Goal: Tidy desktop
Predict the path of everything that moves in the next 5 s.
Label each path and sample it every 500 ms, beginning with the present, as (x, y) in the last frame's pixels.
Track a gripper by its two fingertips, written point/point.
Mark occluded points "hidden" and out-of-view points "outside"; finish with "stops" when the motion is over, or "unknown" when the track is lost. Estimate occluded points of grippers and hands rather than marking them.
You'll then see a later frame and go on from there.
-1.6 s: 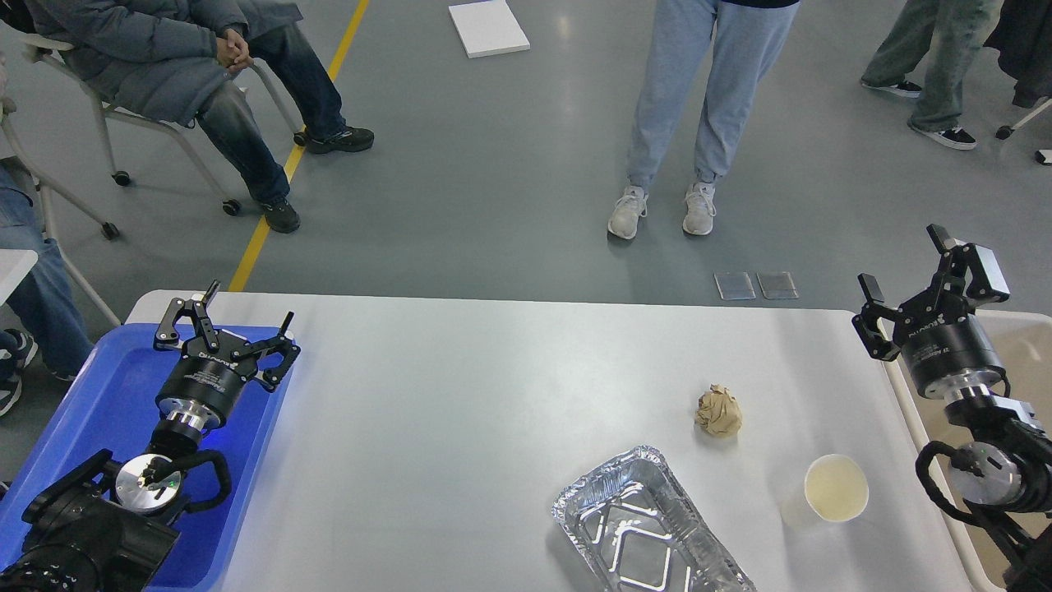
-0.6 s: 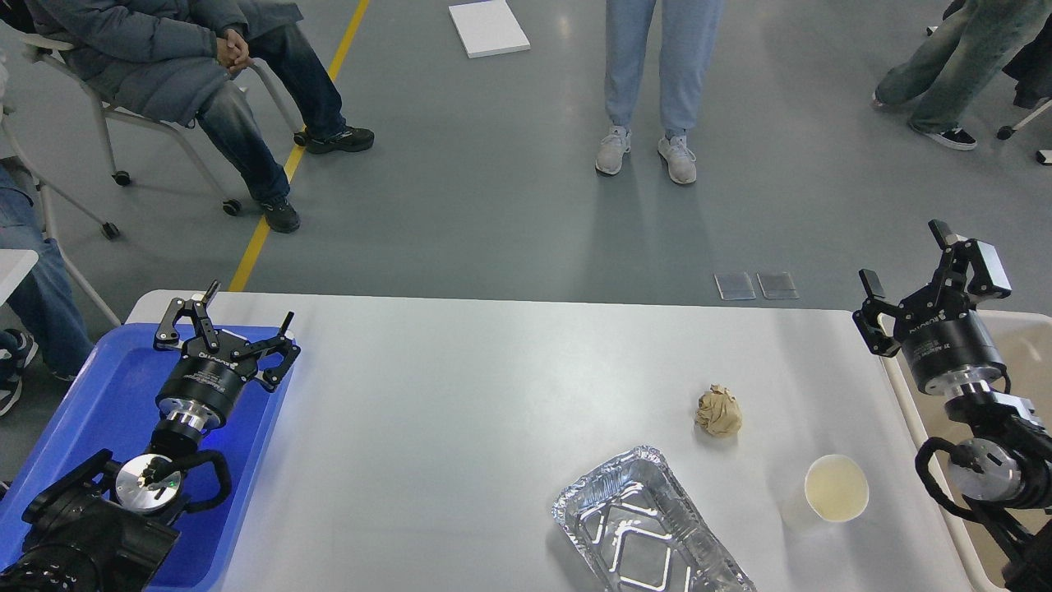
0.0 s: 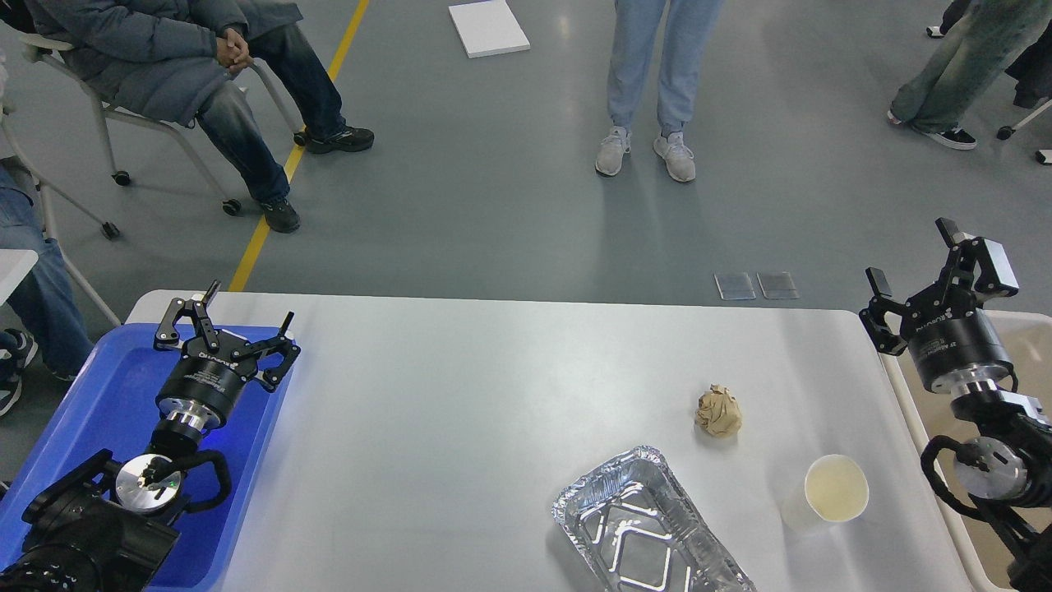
robot's right gripper: (957, 215)/(890, 258) (1001, 197)/(932, 243) outside/(1013, 192) outside outside (957, 108)/(1018, 125) (932, 159)/(1010, 159) (879, 276)/(947, 249) (837, 361)/(898, 347) (843, 378)/(910, 374) (852, 367)/(922, 367)

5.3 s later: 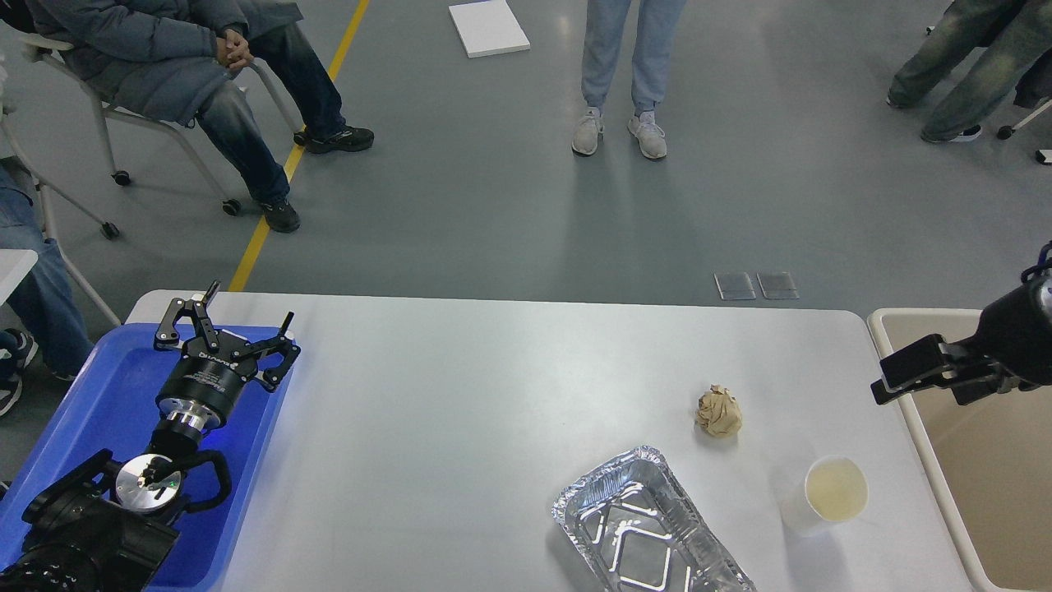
white paper cup: (825, 493) (825, 493) (825, 493) (825, 493) (826, 493) (827, 492) (830, 480) (857, 431) (886, 356) (917, 271) (963, 252)
robot's right gripper: (854, 381)/(924, 382) (850, 401)/(918, 400) (846, 416)/(912, 414) (821, 448)/(883, 449) (808, 468)/(859, 469) (823, 480)/(829, 479) (817, 465)/(817, 465) (842, 416)/(842, 416) (868, 337)/(868, 337) (895, 250)/(895, 250) (952, 234)/(952, 234)

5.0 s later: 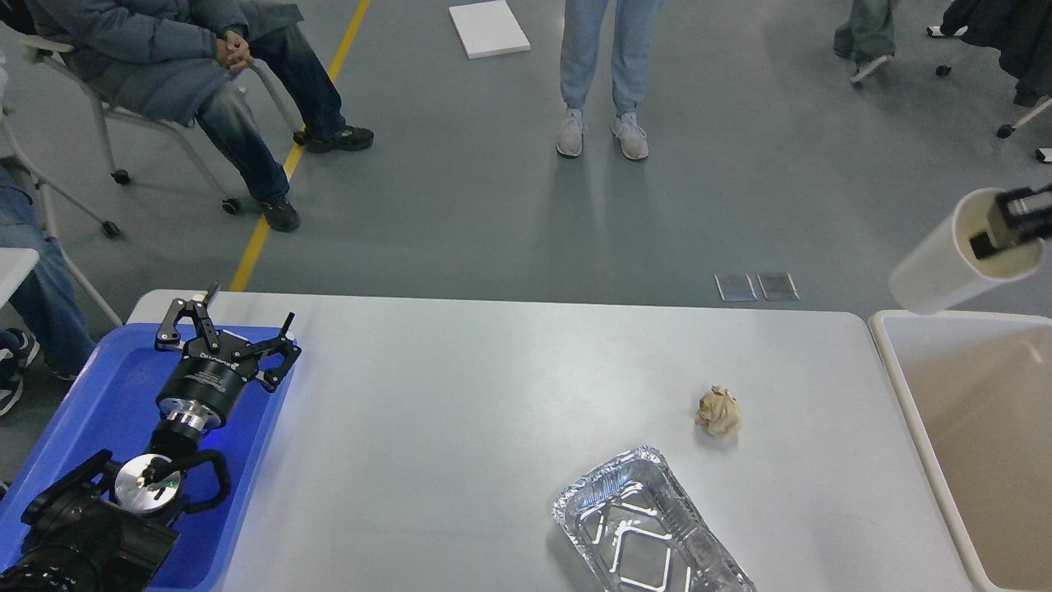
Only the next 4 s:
white paper cup: (965, 252) (1047, 325) hidden (1031, 419) hidden hidden hidden hidden hidden
robot's right gripper: (957, 234)/(957, 234) outside outside (1050, 403)/(1050, 403) (1017, 407)/outside (1028, 338)/outside (1024, 183)/outside (969, 87)/(1030, 121) (900, 110)/(974, 123)

